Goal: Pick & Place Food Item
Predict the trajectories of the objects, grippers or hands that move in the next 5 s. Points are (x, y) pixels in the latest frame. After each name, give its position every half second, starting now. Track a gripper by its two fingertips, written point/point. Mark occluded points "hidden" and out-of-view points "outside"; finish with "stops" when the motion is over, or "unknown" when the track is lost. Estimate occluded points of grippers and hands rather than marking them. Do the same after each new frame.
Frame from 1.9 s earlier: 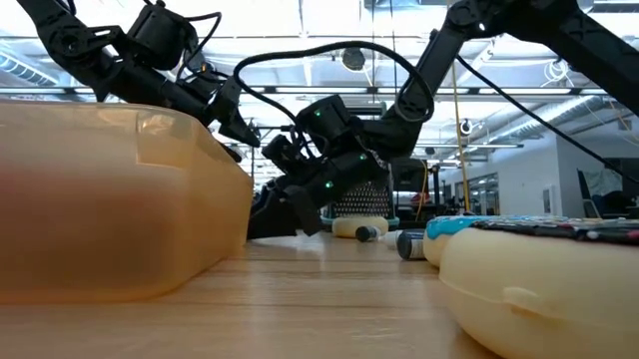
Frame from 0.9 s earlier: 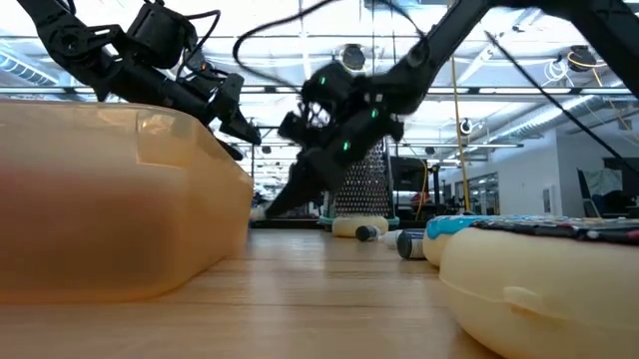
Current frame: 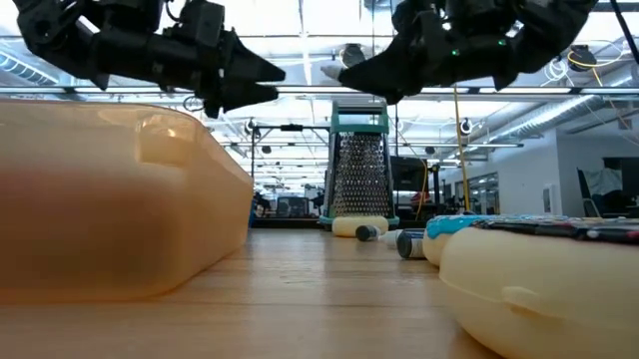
small dropper bottle with white cap: (342, 75) (343, 65) (345, 66) (346, 71) (345, 70) (344, 64) (344, 58) (343, 51) (326, 39) hidden hidden
robot's left gripper: (280, 95)/(286, 78) (337, 85)/(347, 73) (342, 69)/(348, 51) (337, 47)/(338, 24) (333, 56)/(338, 37) (333, 59)/(337, 40) (333, 57)/(336, 46) (335, 52)/(335, 48) (318, 39)/(320, 36) (234, 130)/(238, 130) (226, 177)/(235, 175)
robot's right gripper: (345, 74)/(343, 78) (346, 67)/(345, 72) (348, 70)/(346, 75) (348, 79)/(346, 83) (347, 73)/(345, 77) (345, 56)/(343, 60) (346, 52)/(344, 57) (346, 51)/(344, 57) (360, 48)/(354, 64) (396, 66)/(387, 78) (398, 70)/(389, 81)

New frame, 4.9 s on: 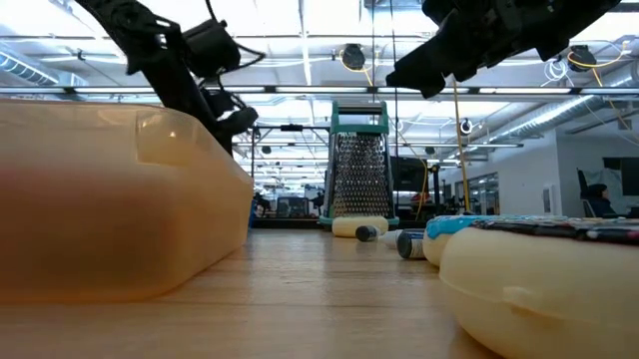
small dropper bottle with white cap: (405, 239) (405, 239) (405, 239) (405, 239) (406, 239) (407, 238) (409, 238) (409, 238) (409, 238) (409, 238) (412, 218)
small dropper bottle with white label: (420, 246) (420, 246) (420, 246) (422, 240) (416, 238) (403, 242) stops
robot's left gripper: (229, 174)/(234, 173) (224, 169)/(244, 164) (268, 79)/(283, 63) (294, 64)/(305, 41) (303, 47)/(314, 25) (303, 51)/(314, 29) (303, 52)/(314, 31) (307, 61)/(319, 42) (309, 70)/(322, 52) stops
robot's right gripper: (397, 68)/(388, 80) (404, 79)/(395, 92) (432, 136)/(421, 149) (437, 223)/(420, 221) (451, 241)/(432, 237) (426, 247)/(416, 247) (412, 192)/(407, 191) (422, 243)/(418, 236) (412, 236)/(410, 233) (410, 238)/(408, 237) (419, 246)/(416, 244)

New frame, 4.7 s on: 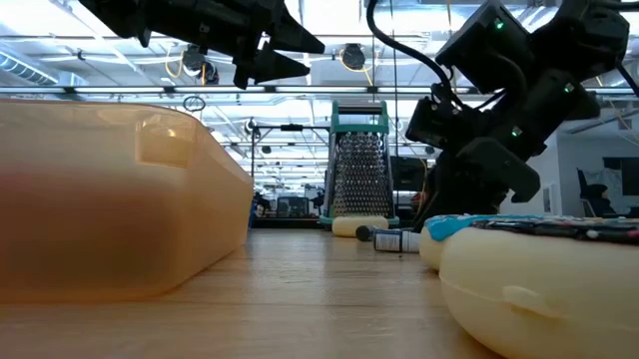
small dropper bottle with white cap: (409, 238) (413, 205) (417, 172) (423, 89) (428, 22) (428, 21) (428, 21) (415, 10) (385, 16) (285, 103) hidden
robot's left gripper: (310, 70)/(323, 50) (309, 71)/(323, 49) (326, 59)/(337, 32) (399, 59)/(409, 31) (415, 38)/(426, 6) (430, 36)/(444, 3) (430, 31)/(442, 6) (433, 24)/(436, 16) (394, 17)/(398, 10) (289, 103)/(294, 100) (233, 169)/(240, 166)
robot's right gripper: (415, 243)/(412, 240) (416, 242)/(415, 240) (425, 174)/(424, 174) (428, 97)/(426, 101) (433, 30)/(429, 36) (433, 30)/(429, 37) (433, 28)/(429, 35) (432, 30)/(428, 37) (436, 35)/(427, 47) (436, 45)/(427, 57) (435, 45)/(427, 57)

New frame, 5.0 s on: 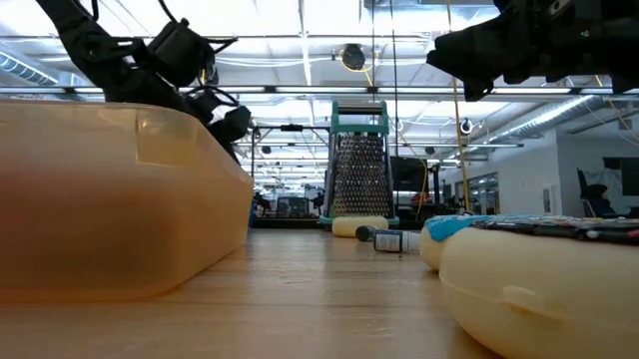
small dropper bottle with white label: (401, 241) (401, 241) (401, 241) (401, 241) (401, 241) (395, 241) (384, 240) (379, 240) stops
robot's left gripper: (233, 169)/(240, 166) (227, 181)/(234, 179) (224, 182)/(238, 178) (263, 151)/(276, 138) (277, 123)/(287, 107) stops
robot's right gripper: (435, 45)/(427, 57) (435, 45)/(427, 57) (435, 45)/(427, 57) (433, 105)/(426, 114) (429, 207)/(416, 206) (425, 250)/(410, 242) (414, 252)/(409, 249) (409, 250)/(407, 249) (397, 238)/(392, 235) (397, 248)/(390, 244) (388, 248)/(384, 245)

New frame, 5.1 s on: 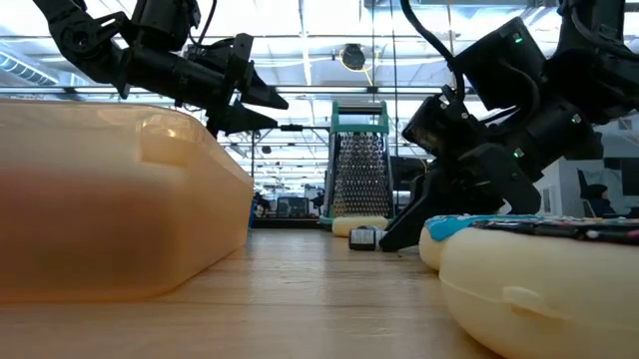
small dropper bottle with white label: (375, 239) (375, 151) (381, 80) (381, 63) (356, 69) (314, 92) (273, 115) hidden hidden hidden hidden
robot's left gripper: (278, 123)/(288, 106) (285, 106)/(291, 88) (326, 54)/(328, 37) (373, 59)/(381, 46) (375, 58)/(378, 53) (340, 46)/(344, 42) (277, 118)/(282, 116) (229, 166)/(235, 163) (227, 170)/(234, 167) (222, 172)/(229, 168) (216, 177)/(231, 170)
robot's right gripper: (385, 247)/(383, 245) (379, 158)/(378, 157) (388, 85)/(387, 87) (387, 63)/(386, 65) (387, 63)/(386, 65) (393, 71)/(389, 79) (394, 93)/(390, 99) (390, 93)/(388, 99) (391, 96)/(389, 102) (392, 98)/(390, 104) (390, 93)/(388, 99)

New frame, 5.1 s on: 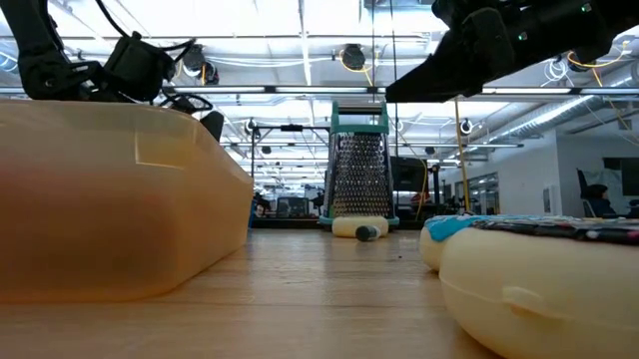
small dark bottle with white cap: (368, 233) (363, 233) (358, 233) (352, 232) (355, 232) (357, 232) (362, 232) hidden hidden hidden hidden
robot's left gripper: (219, 175)/(235, 166) (257, 129)/(270, 113) (268, 116)/(280, 98) (267, 121)/(279, 103) (268, 122)/(280, 103) (268, 122)/(280, 104) (268, 122)/(280, 103) (267, 125)/(279, 106) stops
robot's right gripper: (390, 93)/(387, 98) (380, 177)/(376, 179) (375, 234)/(370, 228) (372, 232)/(371, 230) (369, 229)/(370, 227) (343, 205)/(346, 203) (355, 228)/(352, 224) (389, 222)/(380, 215) (442, 208)/(433, 199) (508, 224)/(479, 215) (507, 250)/(484, 243)

